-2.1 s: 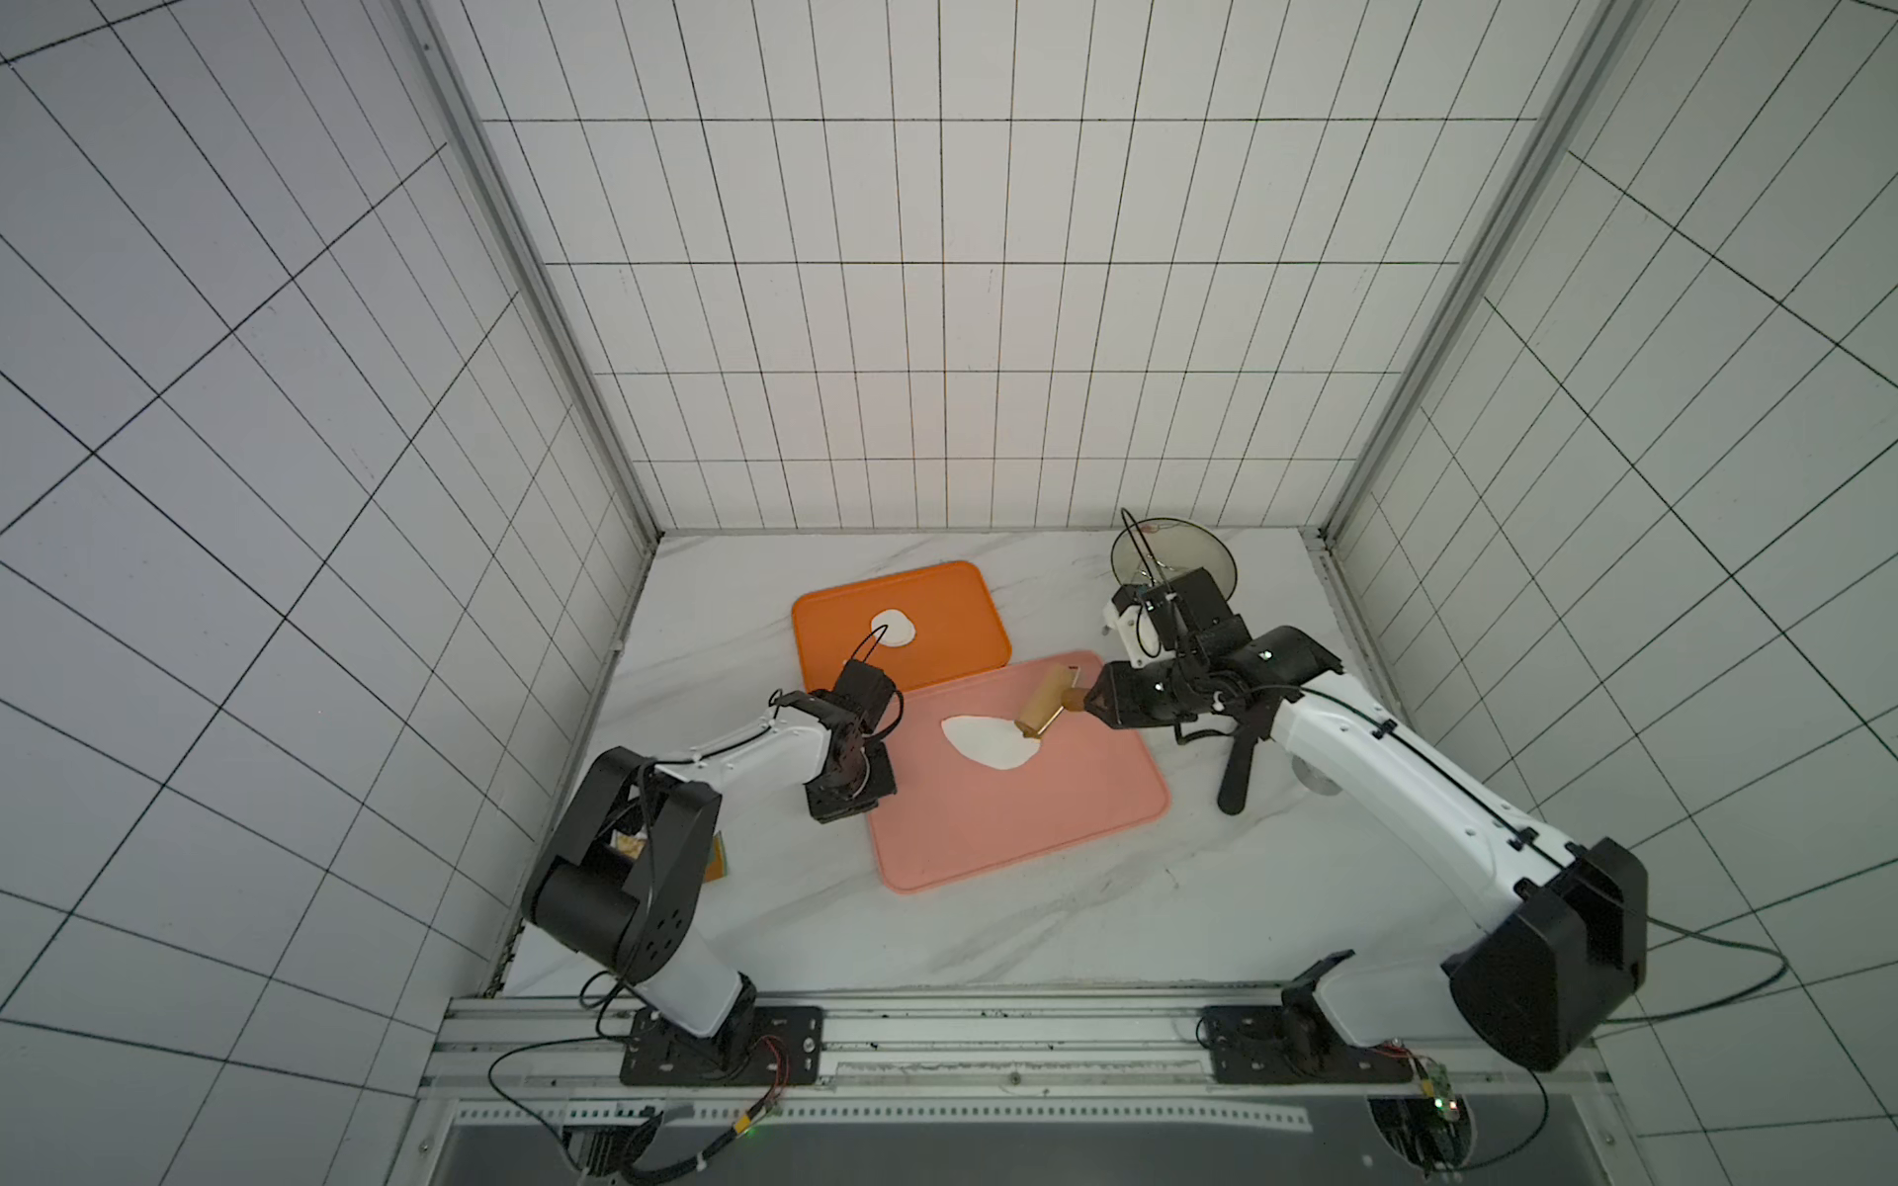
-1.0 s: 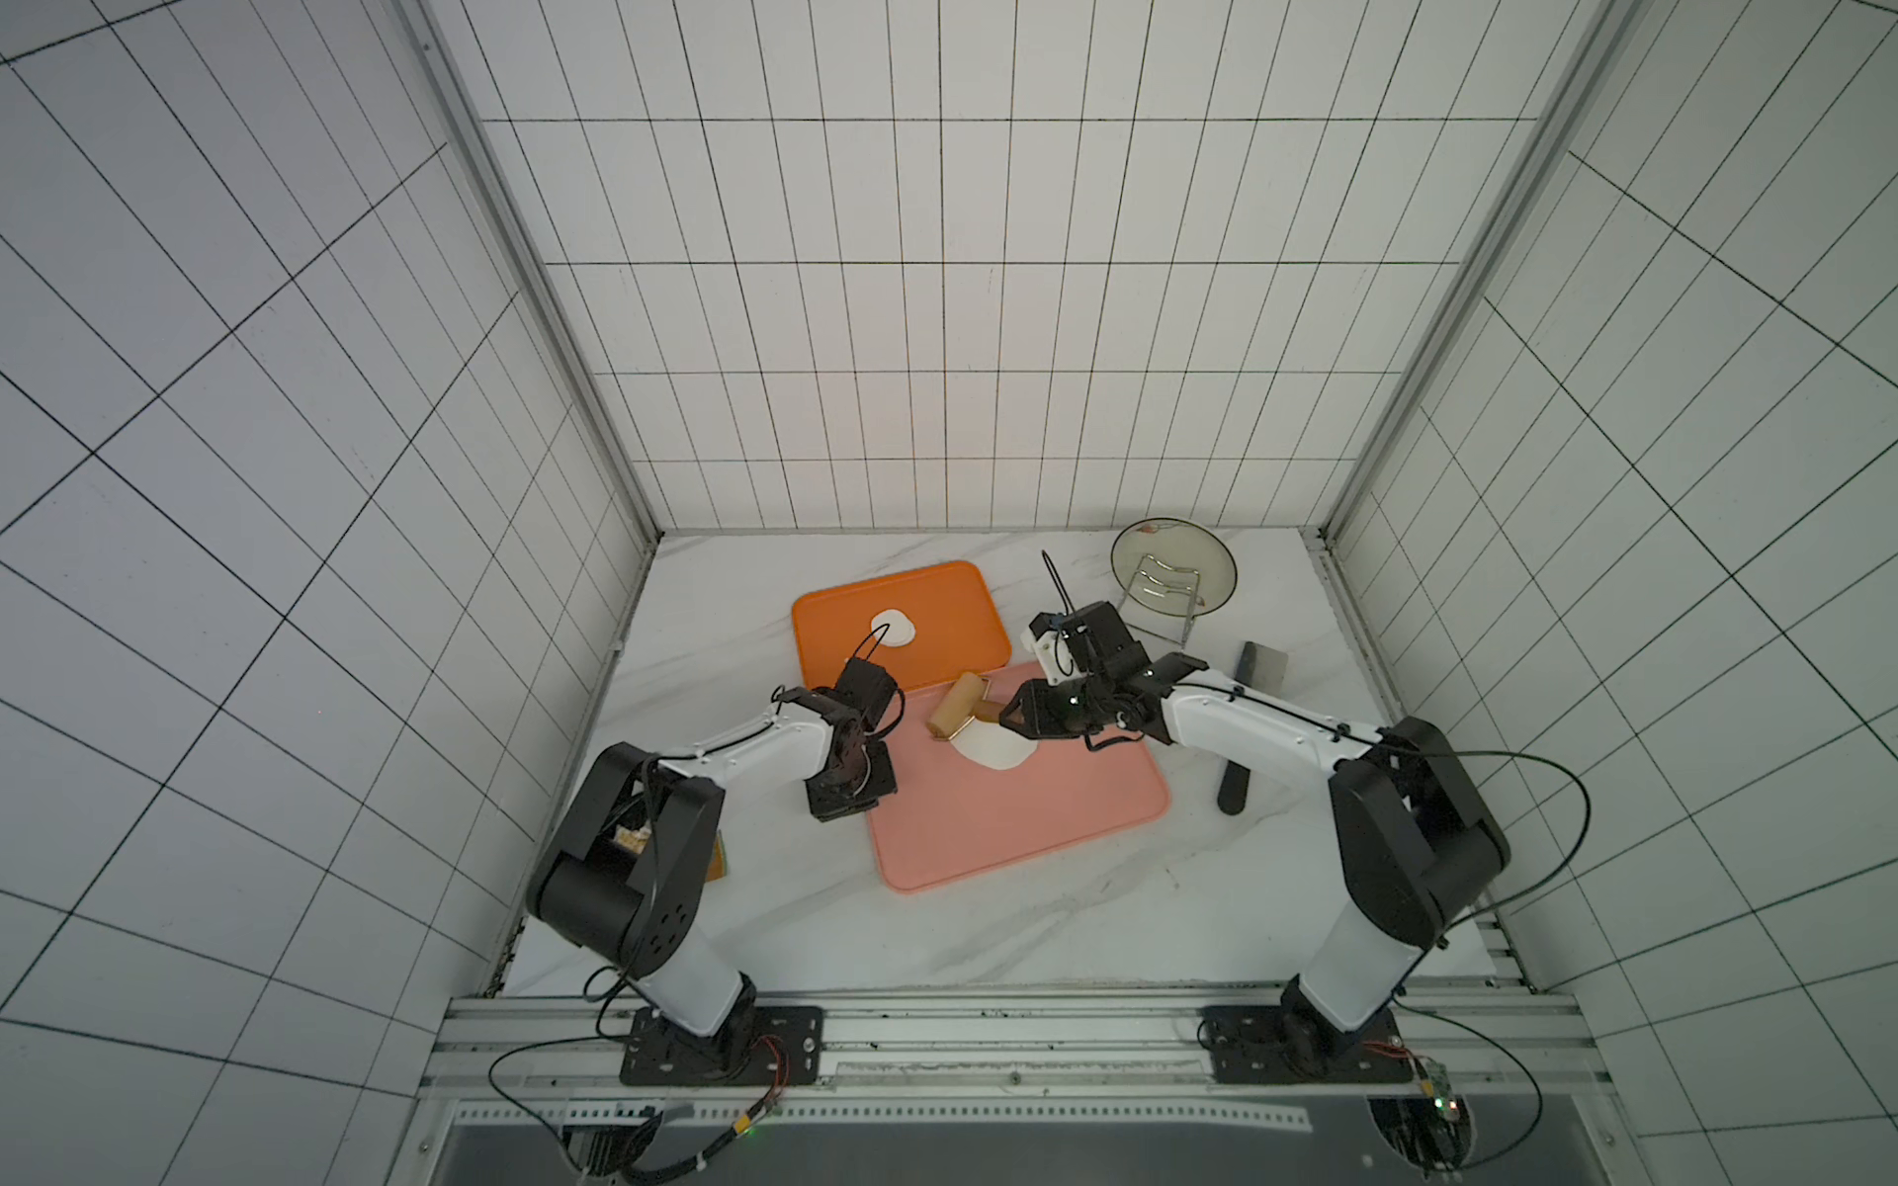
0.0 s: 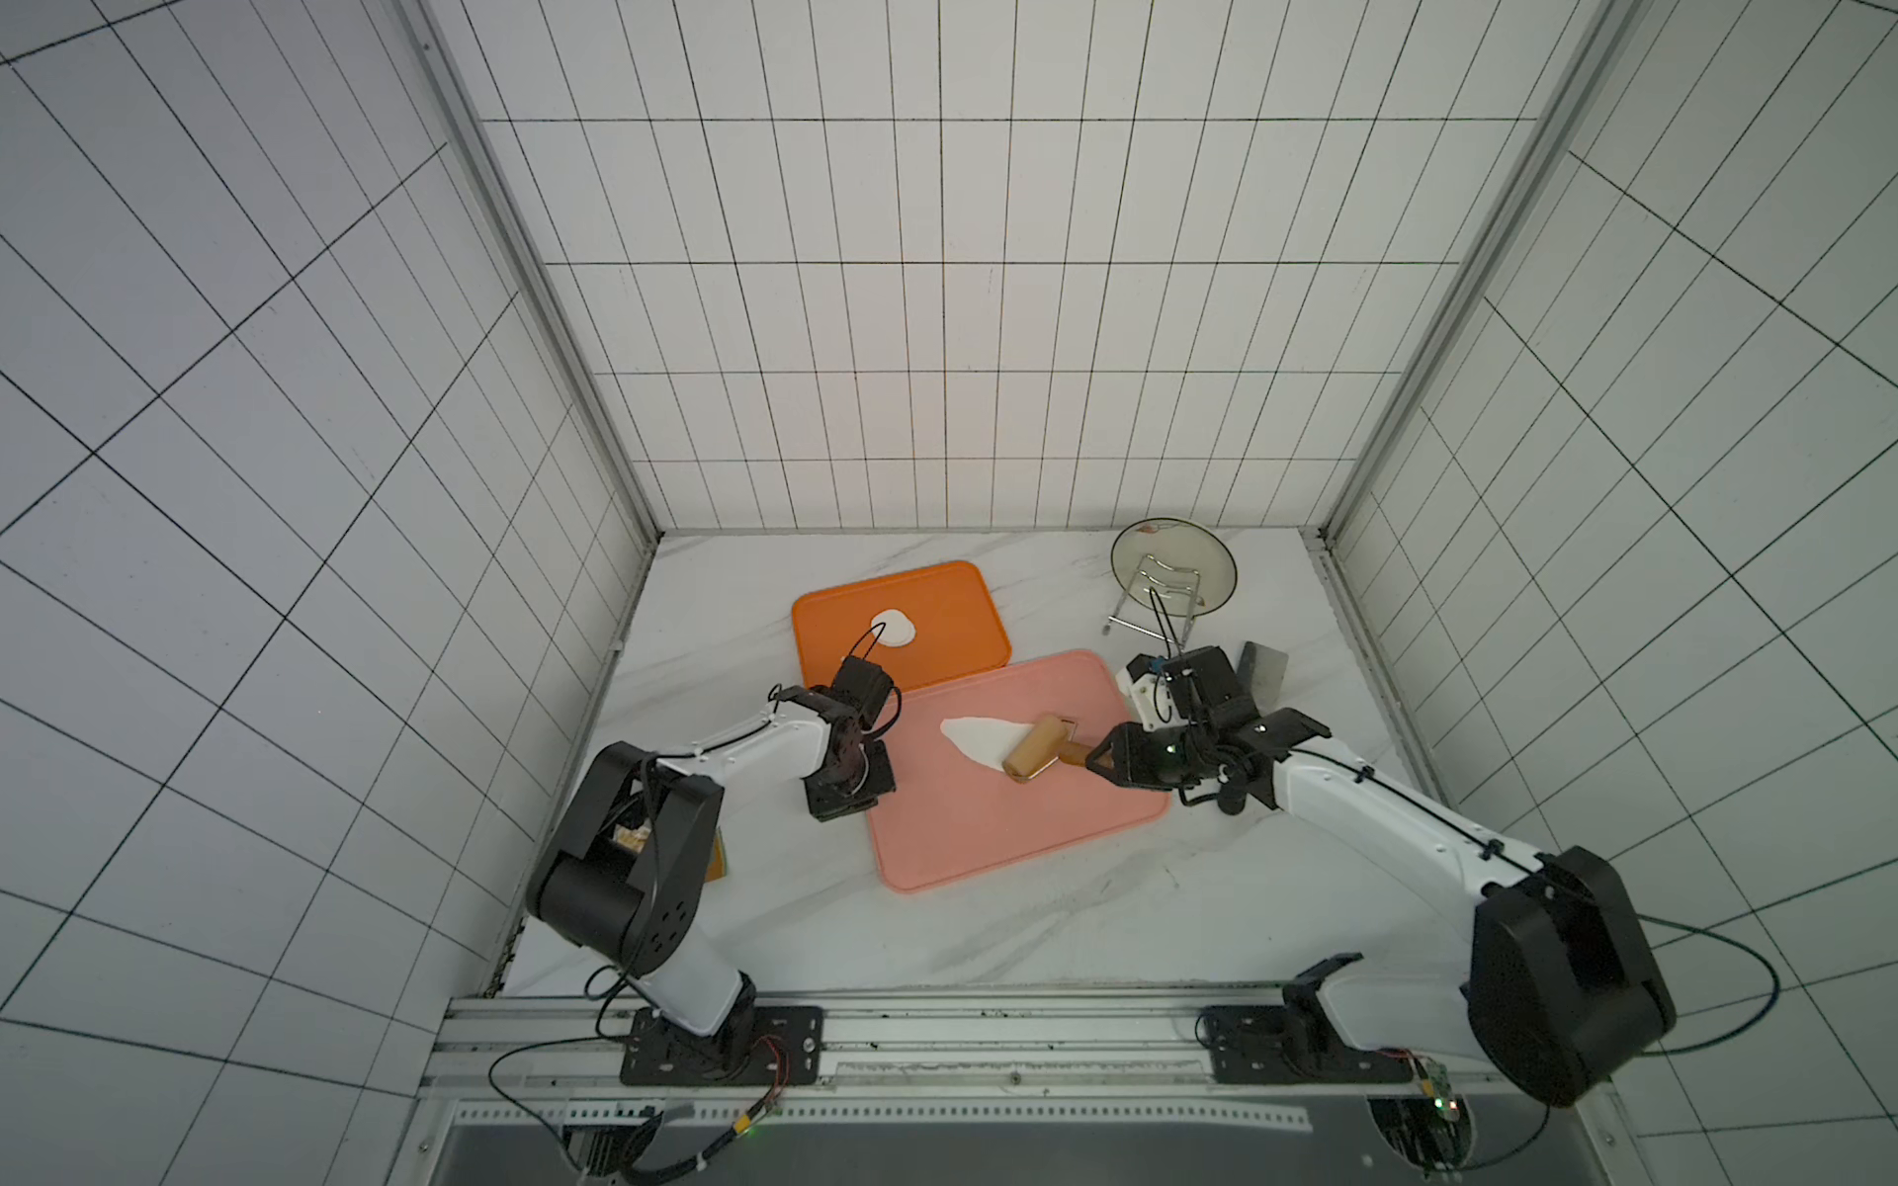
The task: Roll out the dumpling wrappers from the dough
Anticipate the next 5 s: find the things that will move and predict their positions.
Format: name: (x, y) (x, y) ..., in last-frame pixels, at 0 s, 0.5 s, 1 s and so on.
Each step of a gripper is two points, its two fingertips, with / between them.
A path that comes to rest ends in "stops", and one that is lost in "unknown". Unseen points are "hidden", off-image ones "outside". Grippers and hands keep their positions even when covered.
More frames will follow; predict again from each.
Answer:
wooden dough roller: (1062, 753) (1097, 750) (1040, 726) (1021, 722) (1041, 741) (1024, 724) (1045, 737) (1025, 719) (1053, 745) (1026, 737) (985, 720)
robot's right gripper: (1094, 766)/(1110, 768) (1116, 755)/(1134, 758) (1025, 684)/(1042, 685) (1041, 744)/(1058, 744) (1070, 758)/(1086, 760) (1027, 733)/(1042, 735) (1079, 761)/(1094, 764) (1046, 736)/(1061, 738) (1077, 762)/(1092, 764) (1034, 762)/(1050, 761) (1003, 749)/(1018, 749)

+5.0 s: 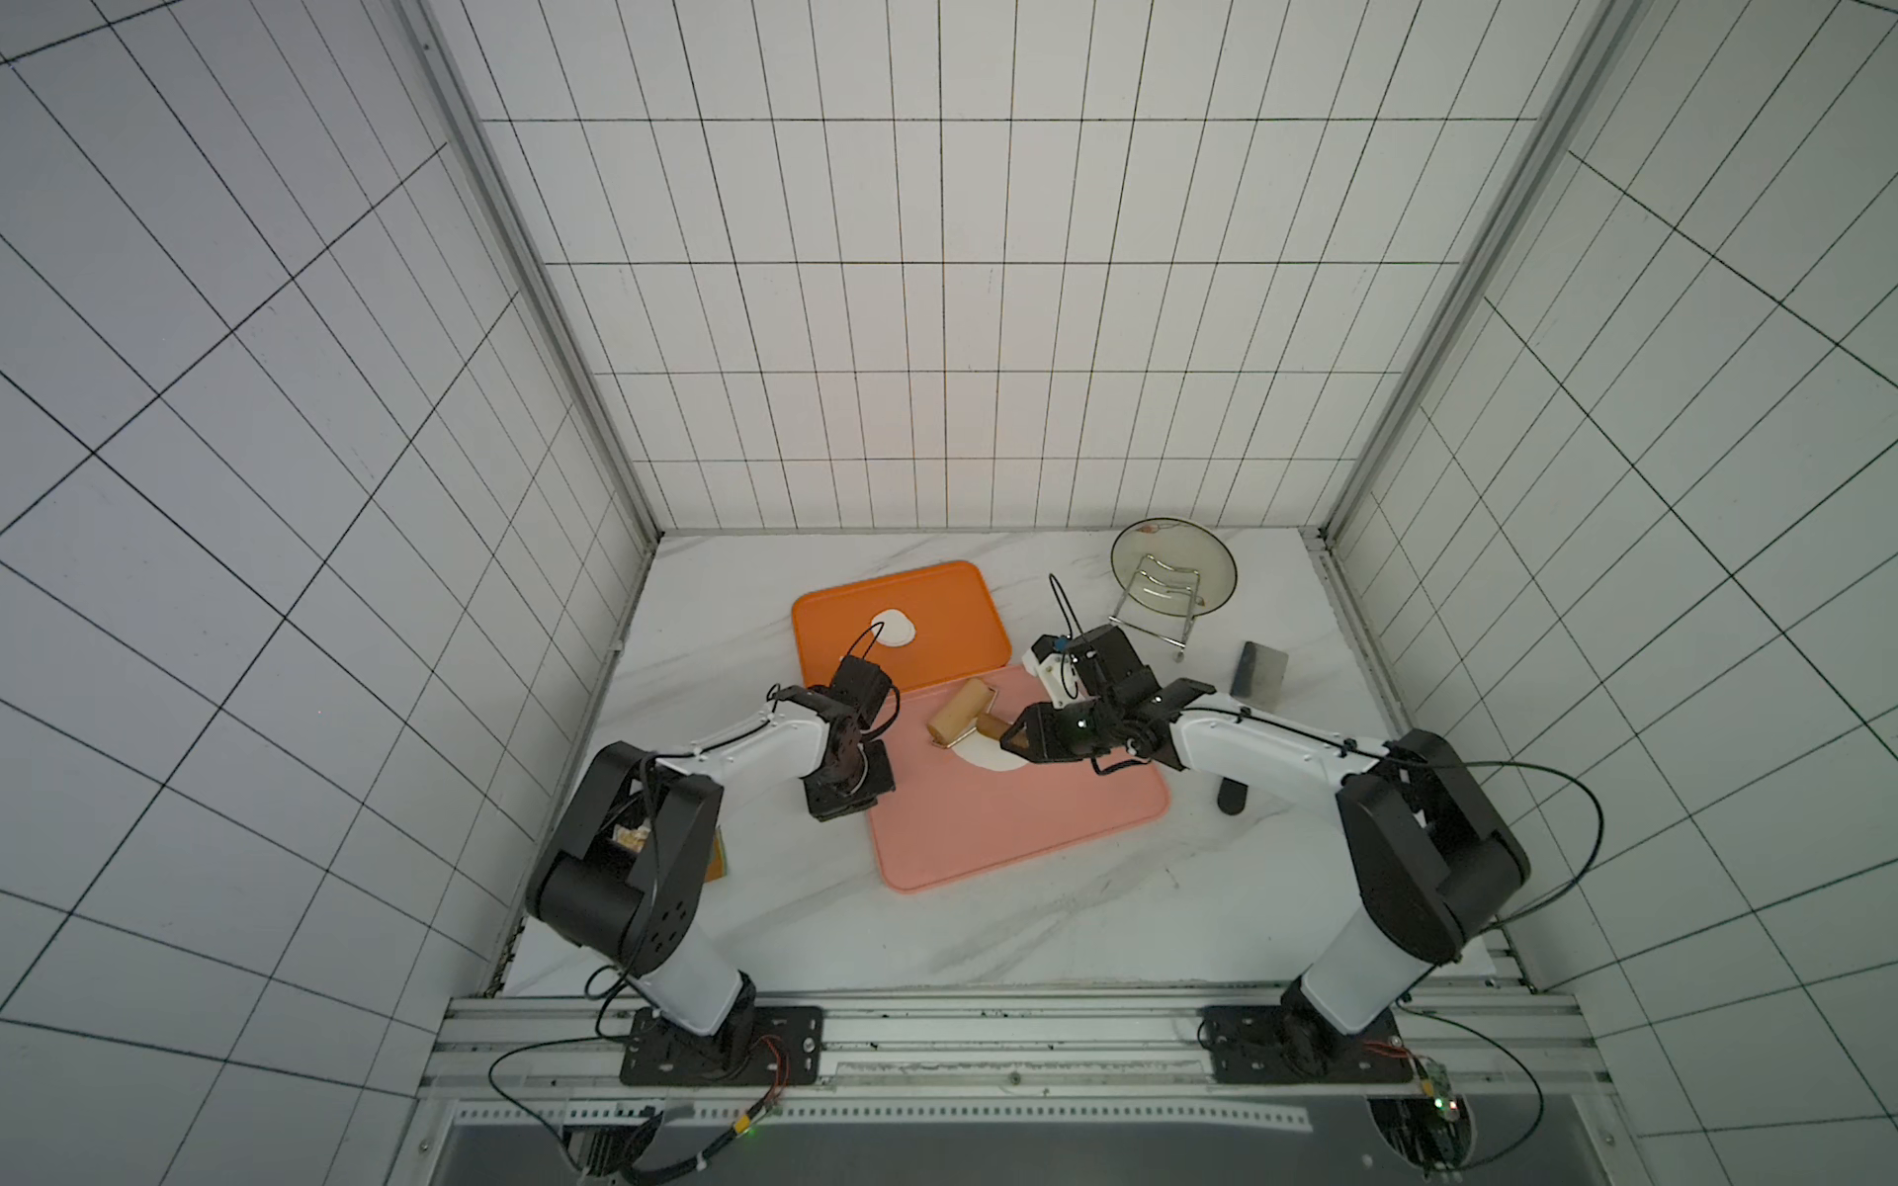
wooden dough roller: (985, 720) (1035, 761) (1040, 759) (991, 718) (993, 723) (1059, 768) (1047, 750) (1062, 745) (1151, 700) (1204, 685) (1202, 710)
robot's right gripper: (1003, 749)/(1018, 749) (1071, 796)/(1085, 798) (1072, 782)/(1086, 786) (1006, 740)/(1020, 742) (1018, 746)/(1032, 748) (1086, 790)/(1100, 793) (1075, 765)/(1090, 769) (1090, 761)/(1106, 765) (1167, 710)/(1184, 717) (1212, 693)/(1230, 703) (1207, 728)/(1224, 738)

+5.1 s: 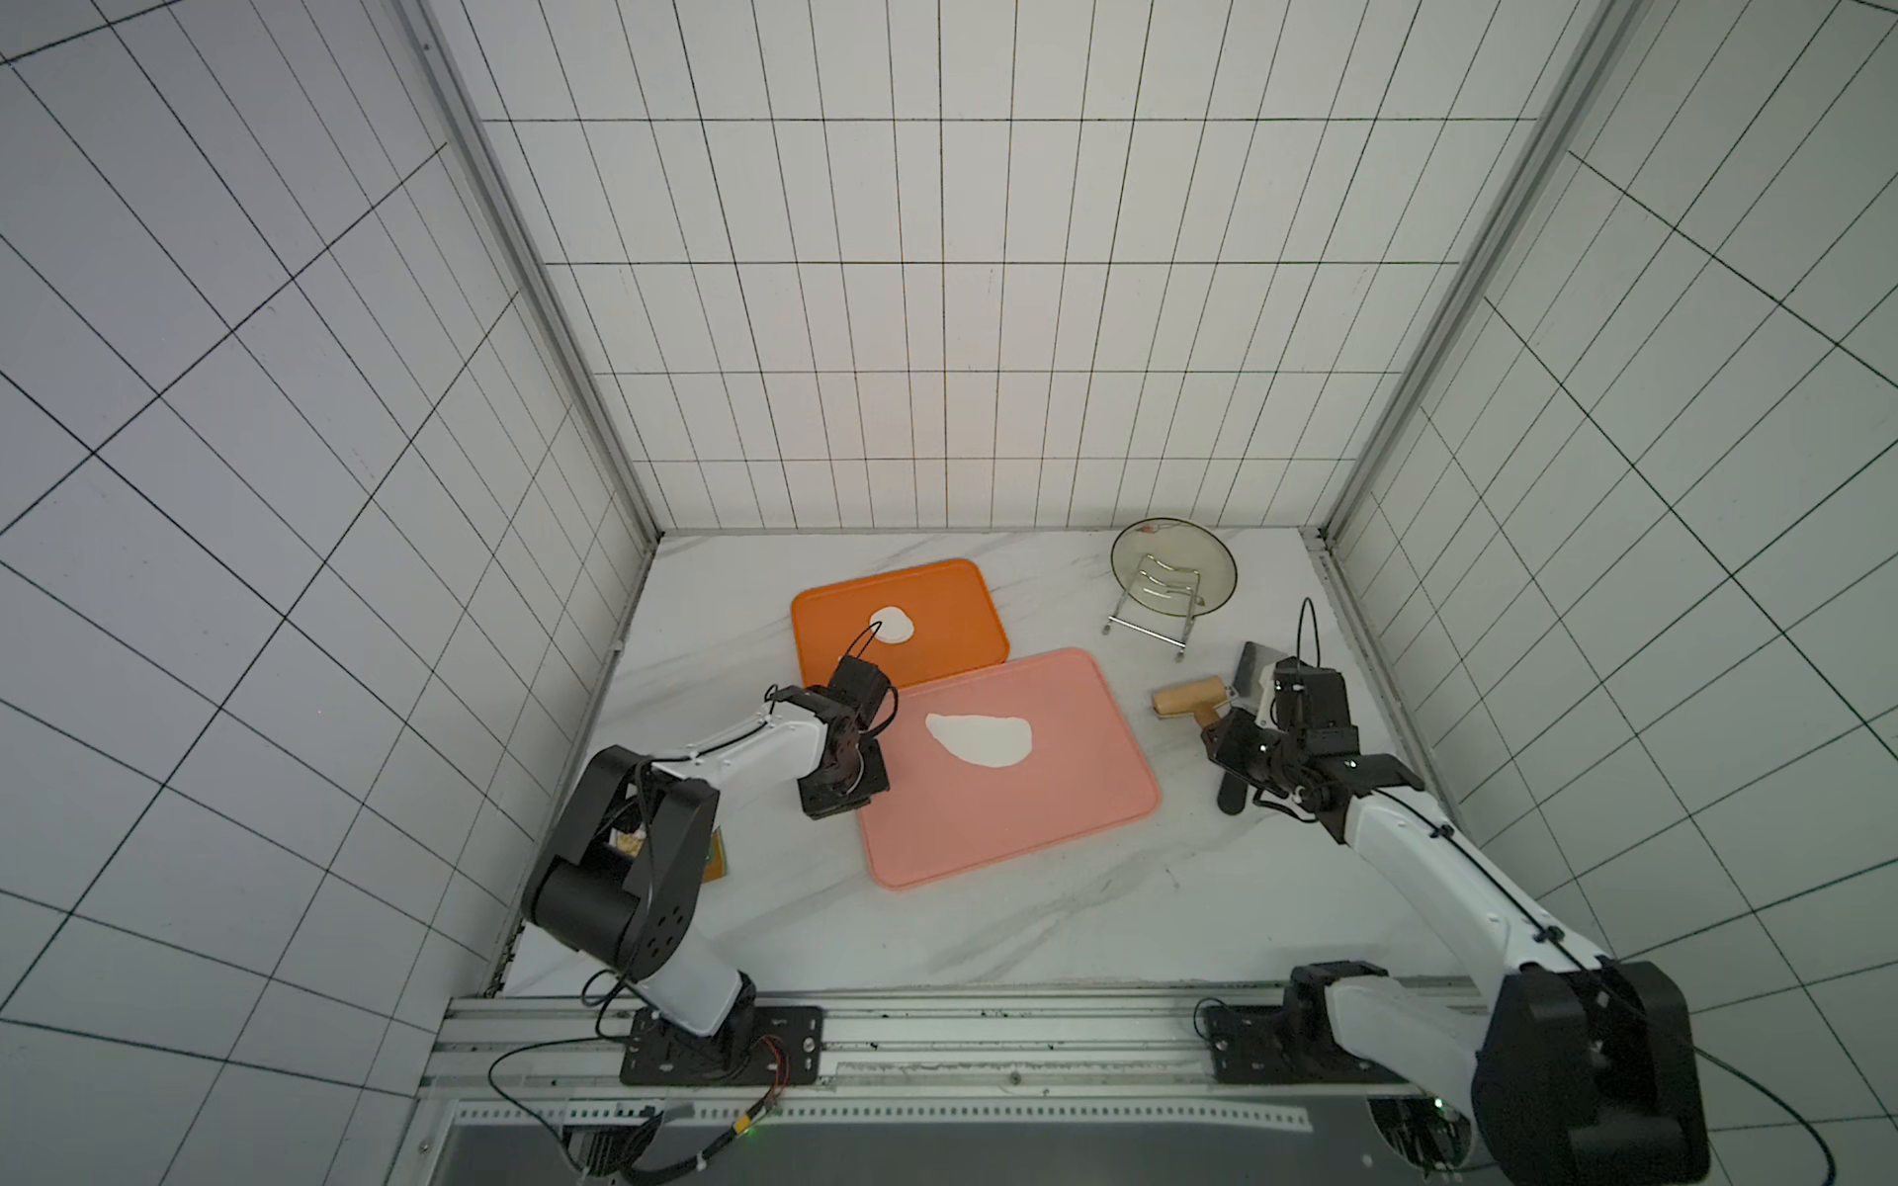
wooden dough roller: (1201, 715) (1183, 721) (1179, 734) (1184, 758) stops
metal ring cutter: hidden (1323, 765) (1323, 765) (1323, 765) hidden (1323, 765) (1323, 765) (1323, 765) (1323, 765) (1314, 736) (1224, 703)
robot's right gripper: (1205, 734)/(1222, 743) (1177, 756)/(1192, 765) (1164, 781)/(1185, 795) (1176, 796)/(1205, 813) (1261, 737)/(1294, 762) (1352, 767)/(1378, 801) (1349, 750)/(1367, 777) (1346, 755)/(1364, 780) (1340, 768)/(1354, 786) (1349, 761)/(1350, 763) (1246, 700)/(1247, 702)

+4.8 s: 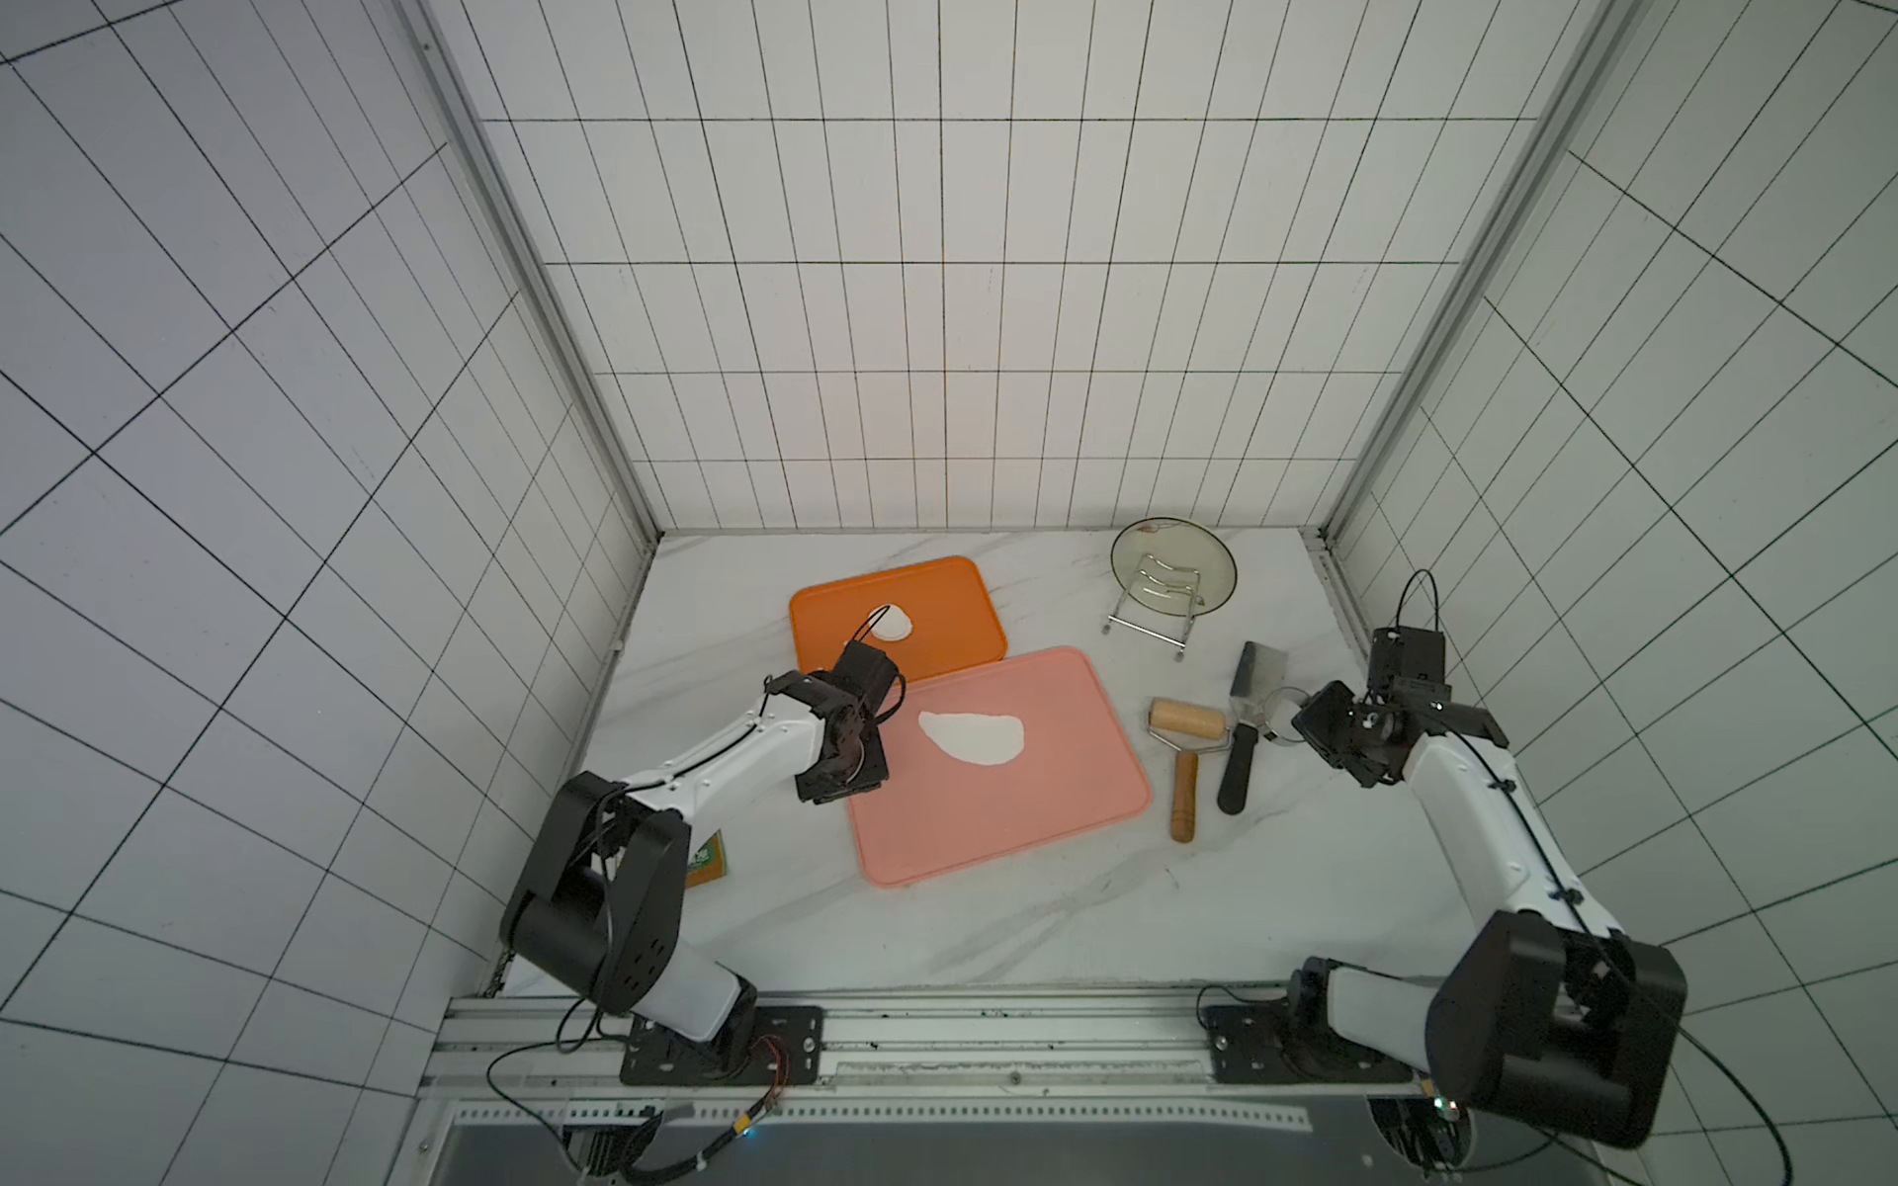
metal ring cutter: (1287, 715) (1130, 685) (1050, 685) (1010, 706) (989, 718) (982, 723) stops
robot's left gripper: (836, 788)/(862, 781) (843, 736)/(864, 730) (878, 709)/(895, 703) (911, 720)/(938, 711) (933, 712)/(955, 705) (951, 716)/(961, 713) stops
robot's right gripper: (1309, 731)/(1311, 732) (1155, 687)/(1156, 688) (1071, 682)/(1073, 682) (1024, 701)/(1026, 701) (1004, 712)/(1006, 711) stops

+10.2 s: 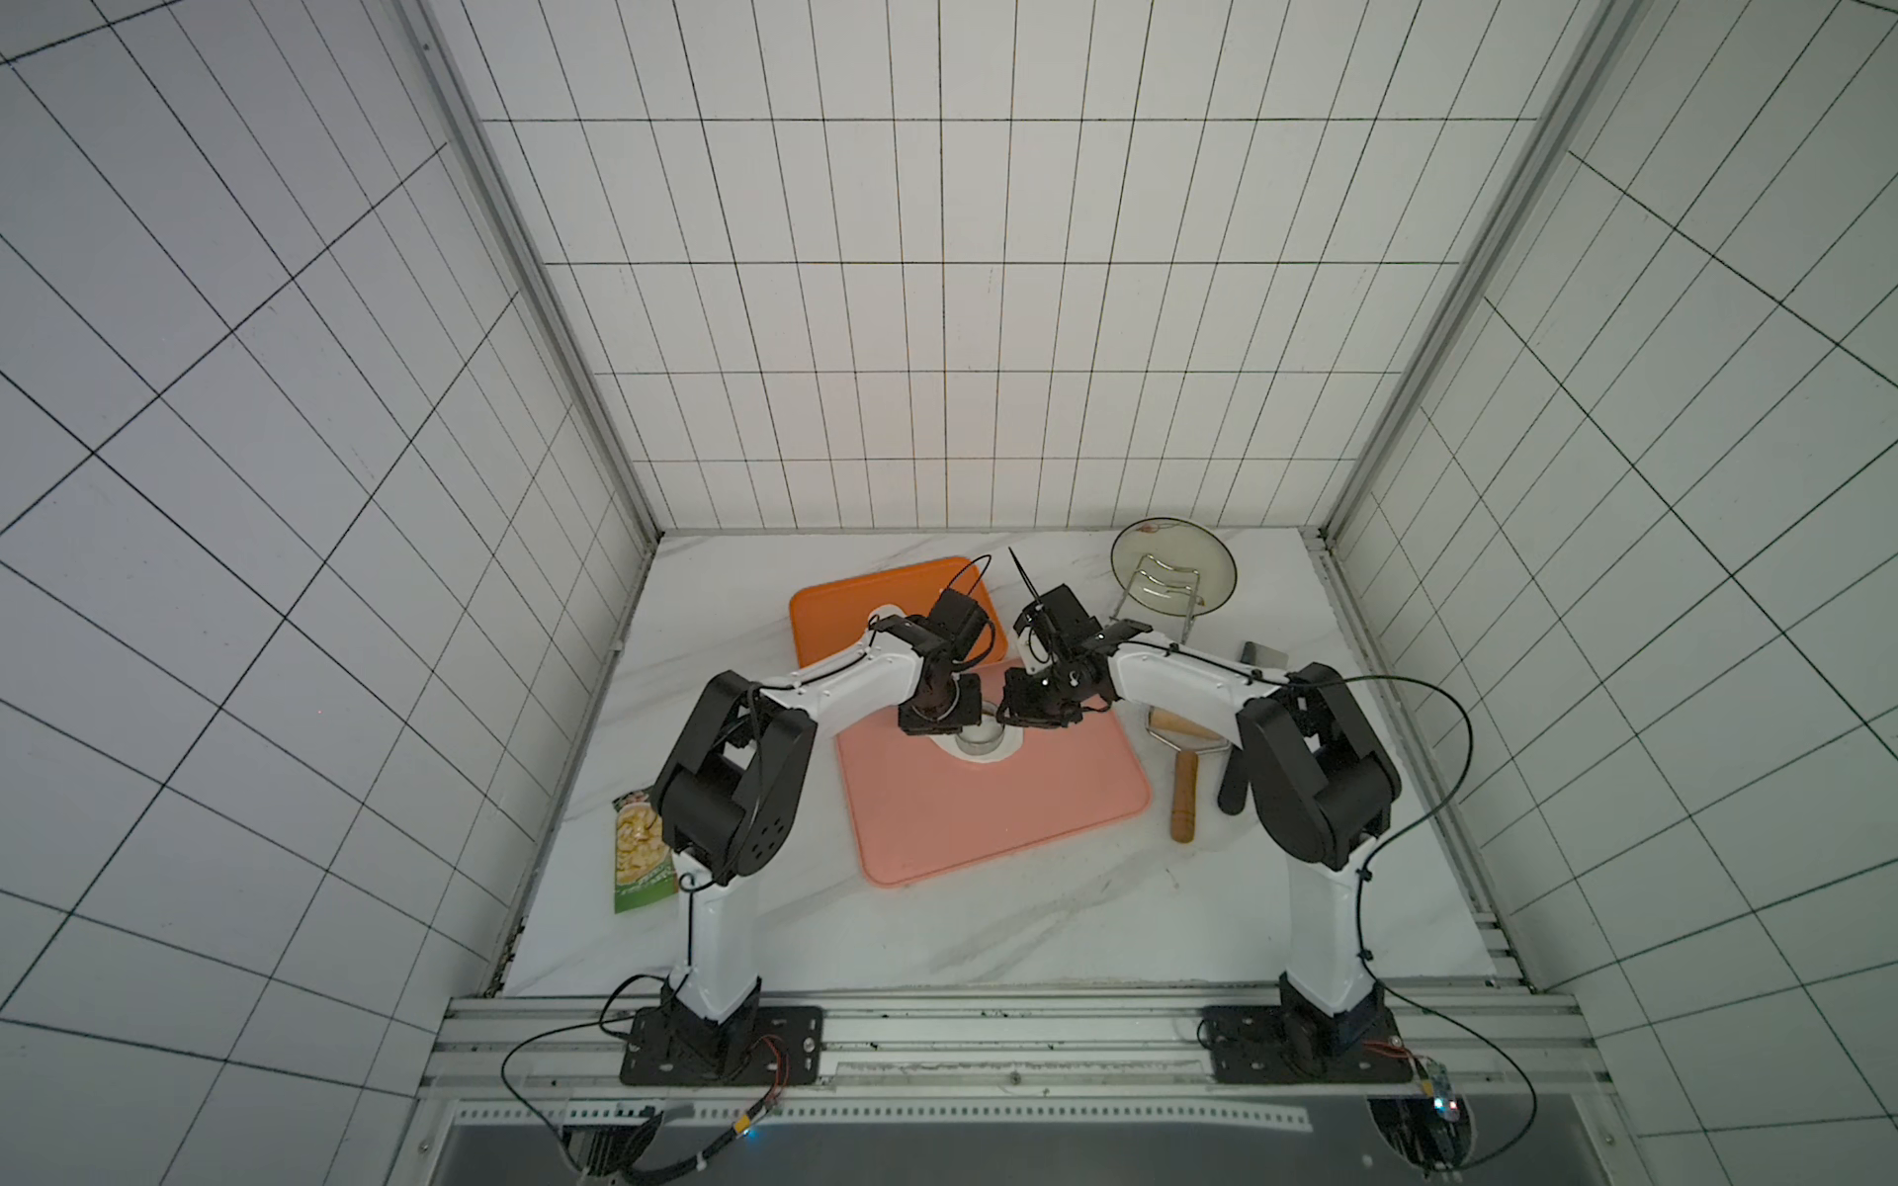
robot's right gripper: (1003, 715)/(1015, 716) (1039, 712)/(1056, 715) (1009, 712)/(1027, 719) (997, 722)/(1014, 731) (995, 730)/(998, 732) (1004, 742)/(1005, 742) (1007, 744)/(1007, 744) (1009, 743)/(1009, 744) (1023, 750)/(1024, 750) (1016, 764)/(1016, 765) (1004, 777)/(1004, 777)

